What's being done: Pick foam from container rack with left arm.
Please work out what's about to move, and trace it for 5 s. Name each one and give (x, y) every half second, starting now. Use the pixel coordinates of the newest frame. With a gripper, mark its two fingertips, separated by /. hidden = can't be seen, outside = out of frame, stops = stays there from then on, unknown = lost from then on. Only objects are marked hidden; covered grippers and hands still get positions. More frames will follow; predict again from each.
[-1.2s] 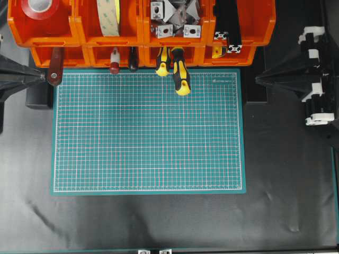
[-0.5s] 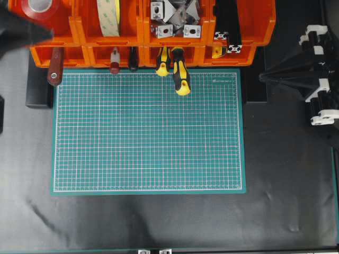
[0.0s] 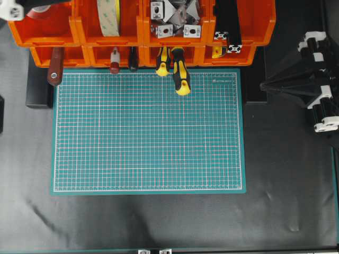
black foam tape roll: (109, 10) (109, 10) (109, 10) (109, 10) (109, 10) (108, 7) (101, 9) (119, 75) (137, 139) (135, 146) (140, 153)
left gripper: outside outside outside outside outside outside outside outside (129, 154)/(134, 175) (132, 161)/(135, 177) (133, 160)/(136, 180)
right gripper: (260, 85)/(260, 88) (260, 87)/(260, 90) (260, 88)/(260, 91) (261, 94)/(261, 96) (262, 97)/(262, 99) (262, 97)/(262, 99) (262, 97)/(262, 99) (265, 96)/(265, 99) (268, 95)/(268, 98) stops

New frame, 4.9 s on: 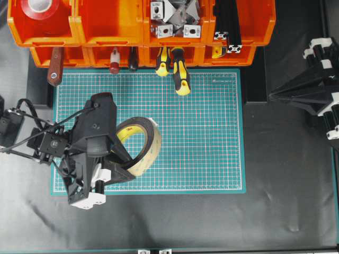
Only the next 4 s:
black foam tape roll: (136, 147) (157, 177) (165, 186) stops
left gripper: (133, 161)/(136, 178) (136, 156)/(137, 187) (134, 154)/(135, 188) (118, 147)/(115, 183) (76, 128)/(63, 169) (29, 101)/(12, 147) (19, 91)/(3, 136) (15, 90)/(0, 135) (11, 90)/(0, 135)

